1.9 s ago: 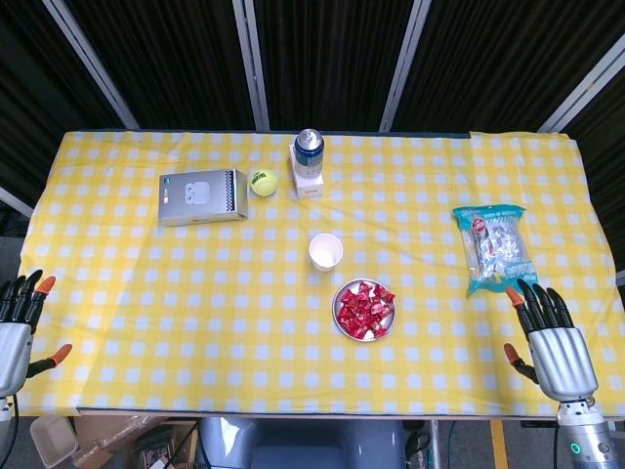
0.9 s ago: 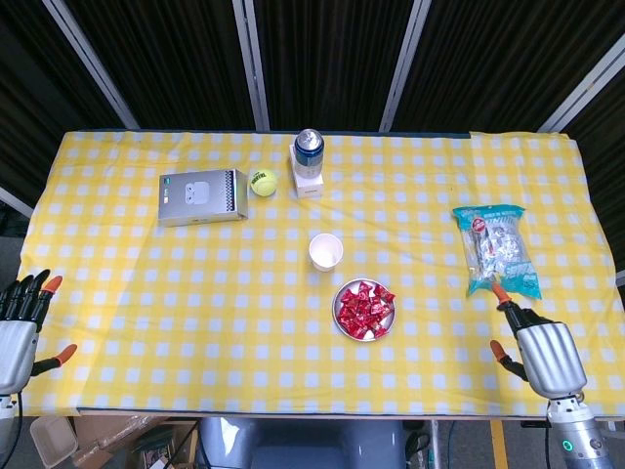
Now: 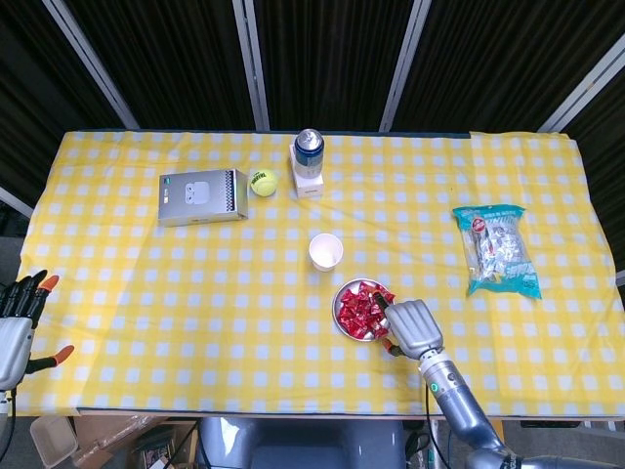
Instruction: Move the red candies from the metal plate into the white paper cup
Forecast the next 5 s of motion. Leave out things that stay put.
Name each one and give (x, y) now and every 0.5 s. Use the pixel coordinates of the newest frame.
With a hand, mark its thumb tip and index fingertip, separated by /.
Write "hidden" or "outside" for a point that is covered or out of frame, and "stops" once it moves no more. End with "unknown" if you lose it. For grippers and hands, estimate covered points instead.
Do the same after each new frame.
red wrapped candy: (349, 298) (349, 298) (349, 298) (341, 303) (333, 302) (329, 298) stops
red wrapped candy: (362, 307) (362, 307) (358, 308) (352, 306) (343, 298) (332, 278) (320, 256) (323, 249) (322, 253) stops
right robot hand: (383, 339)/(374, 294) (375, 330)/(360, 282) (367, 328)/(357, 292) (361, 322)/(353, 295) (353, 310)/(349, 295) (341, 288)/(339, 279) (329, 265)/(327, 257) (332, 256)/(330, 248) (331, 260)/(330, 253) (326, 261)/(320, 237) (324, 268)/(316, 233)

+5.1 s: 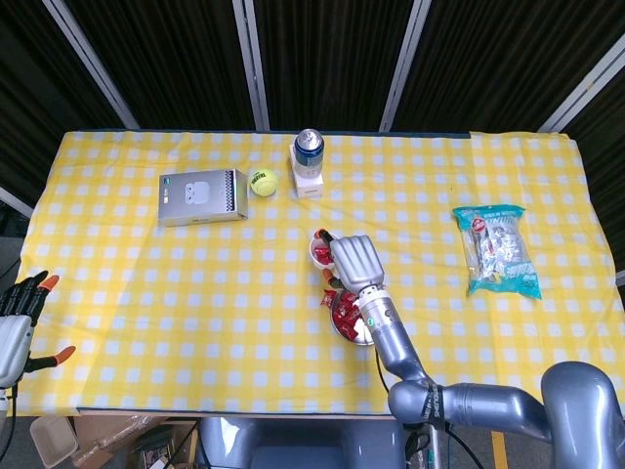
red wrapped candy: hidden (367, 315) (368, 315) (369, 317) (367, 325) (357, 317) (349, 289) (339, 256) (330, 254) stops
right robot hand: (324, 272)/(316, 235) (362, 323)/(350, 276) (377, 329)/(370, 294) (380, 328)/(373, 305) (374, 330)/(371, 321) (363, 322)/(361, 313) (354, 295)/(354, 283) (345, 260)/(344, 248) (334, 253)/(328, 234) (333, 264)/(327, 235) (364, 323)/(357, 292)

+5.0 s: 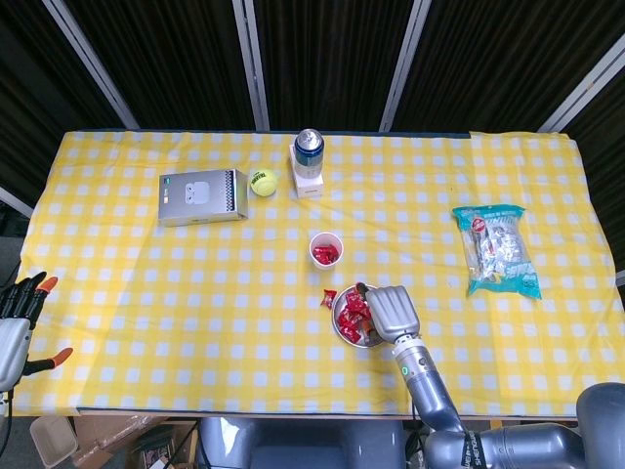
red wrapped candy: hidden (375, 314) (374, 315) (368, 309) (359, 285) (344, 256) (331, 249) (326, 250) stops
right robot hand: (364, 323)/(357, 292) (374, 324)/(369, 295) (375, 322)/(372, 305) (368, 315)/(366, 304) (358, 292)/(357, 280) (342, 262)/(342, 249) (331, 255)/(328, 237) (328, 257)/(321, 226) (329, 257)/(322, 223) (336, 289)/(328, 253) (371, 312)/(364, 281)

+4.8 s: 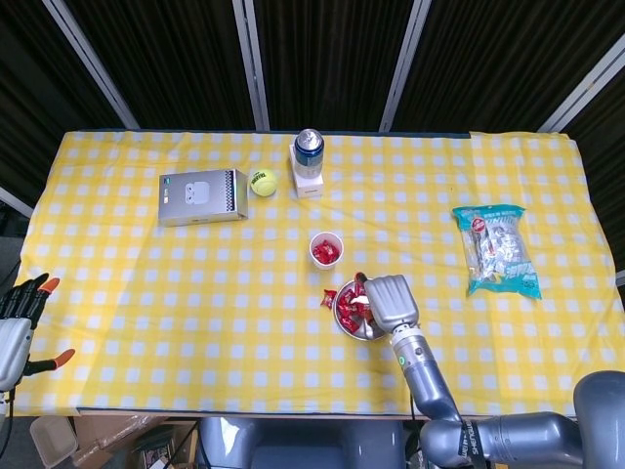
red wrapped candy: hidden (389, 308) (388, 308) (381, 306) (370, 295) (348, 265) (332, 252) (324, 247) stops
right robot hand: (364, 311)/(356, 278) (382, 313)/(375, 287) (390, 315)/(383, 296) (384, 311)/(380, 297) (373, 300)/(372, 289) (351, 270)/(350, 259) (338, 258)/(334, 240) (331, 268)/(323, 238) (329, 302)/(319, 270) (332, 325)/(322, 294) (331, 322)/(320, 291)

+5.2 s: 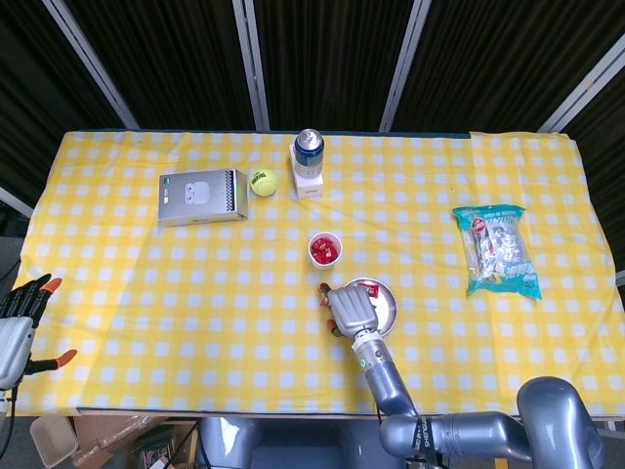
red wrapped candy: (329, 298) (329, 302) (329, 310) (328, 315) (318, 285) (325, 260) (328, 250) stops
right robot hand: (329, 321)/(319, 290) (332, 312)/(329, 296) (331, 315)/(328, 304) (330, 320)/(328, 310) (320, 290)/(318, 279) (329, 265)/(328, 252) (332, 255)/(329, 233) (335, 273)/(329, 238) (356, 303)/(349, 266) (370, 318)/(364, 285) (368, 317)/(364, 286)

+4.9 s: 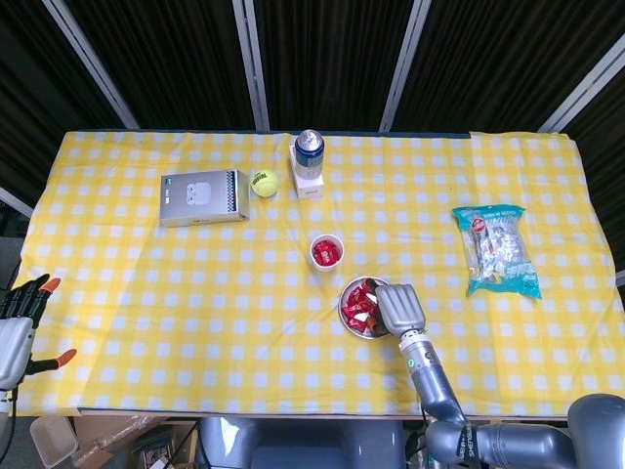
red wrapped candy: (368, 291) (364, 293) (363, 296) (363, 310) (364, 302) (353, 278) (338, 254) (328, 251) (323, 248) stops
right robot hand: (369, 318)/(364, 287) (364, 317)/(359, 281) (362, 317)/(355, 280) (362, 317)/(363, 306) (362, 307)/(365, 298) (350, 281)/(352, 272) (334, 258)/(334, 249) (325, 255)/(325, 246) (320, 253)/(321, 242) (319, 254)/(316, 216) (314, 255)/(307, 208)

